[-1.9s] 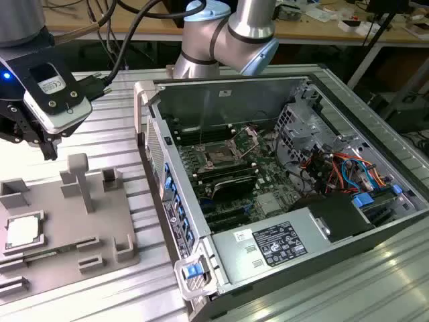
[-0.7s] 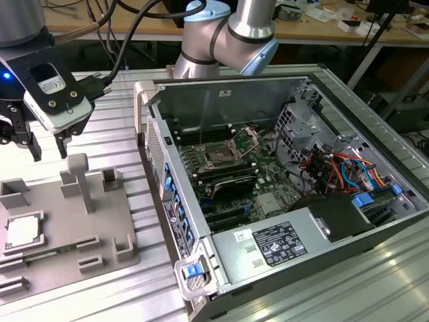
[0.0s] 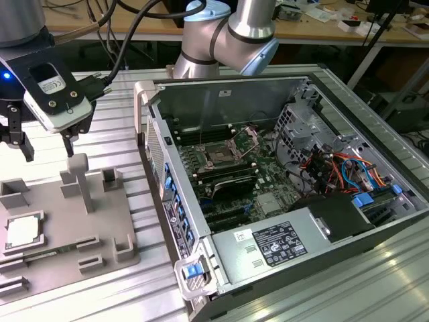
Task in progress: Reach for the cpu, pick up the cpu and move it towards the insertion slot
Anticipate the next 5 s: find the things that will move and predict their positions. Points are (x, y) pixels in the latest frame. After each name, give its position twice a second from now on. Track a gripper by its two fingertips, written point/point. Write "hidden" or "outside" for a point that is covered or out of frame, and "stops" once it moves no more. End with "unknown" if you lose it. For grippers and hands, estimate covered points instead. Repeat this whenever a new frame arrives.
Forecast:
gripper: (72, 157)/(36, 163) (58, 160)/(21, 167) (43, 164)/(5, 171) (41, 165)/(3, 172) (40, 165)/(2, 172) (40, 165)/(2, 172) (39, 165)/(1, 172) (32, 167)/outside stops

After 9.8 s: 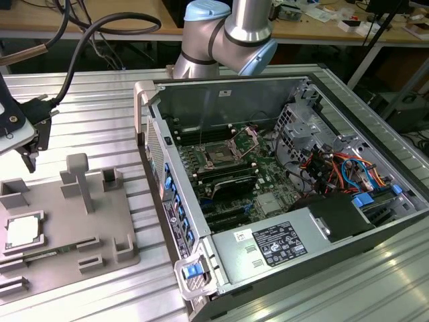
gripper: (35, 174)/outside (36, 175)/outside (36, 176)/outside (37, 177)/(0, 184) (38, 179)/(2, 186) (38, 180)/(2, 187) (39, 181)/(3, 188) (39, 181)/(4, 189) stops

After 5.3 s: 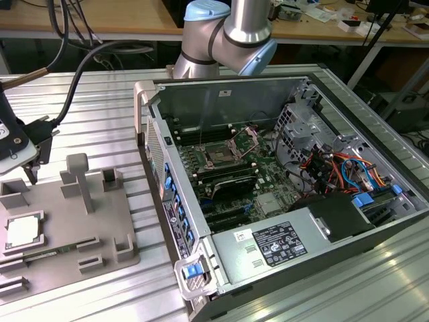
gripper: (37, 185)/(2, 193) (35, 186)/outside (35, 186)/outside (39, 184)/outside (41, 183)/outside (41, 183)/outside (41, 184)/outside (43, 186)/outside (44, 188)/outside stops

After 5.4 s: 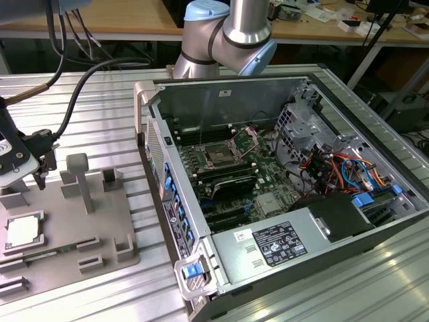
gripper: (45, 191)/outside (45, 191)/outside (44, 191)/outside (44, 193)/outside (43, 197)/outside (42, 201)/outside (44, 205)/outside (46, 208)/outside stops

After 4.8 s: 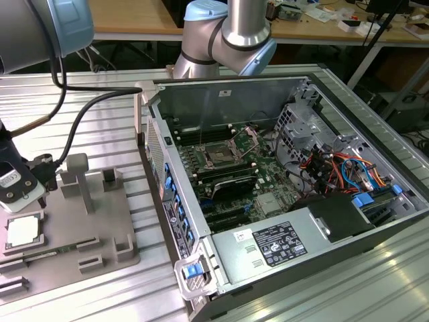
gripper: (46, 209)/outside (47, 210)/(1, 223) (49, 213)/(4, 226) (50, 220)/(6, 233) (50, 223)/(6, 236) (49, 226)/(6, 239) (50, 228)/(7, 240) (50, 230)/(7, 242) (51, 231)/(8, 242) (48, 232)/(11, 242) (46, 233)/(16, 241)

